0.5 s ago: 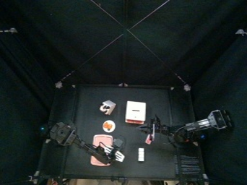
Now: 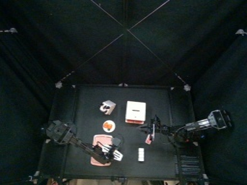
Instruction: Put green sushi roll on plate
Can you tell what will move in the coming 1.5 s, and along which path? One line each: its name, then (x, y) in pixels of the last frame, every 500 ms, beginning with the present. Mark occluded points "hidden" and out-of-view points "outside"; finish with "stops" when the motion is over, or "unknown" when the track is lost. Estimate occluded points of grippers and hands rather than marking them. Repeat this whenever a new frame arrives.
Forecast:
white slotted spatula: (112, 152) (106, 153) stops
robot's left gripper: (117, 151) (108, 152) stops

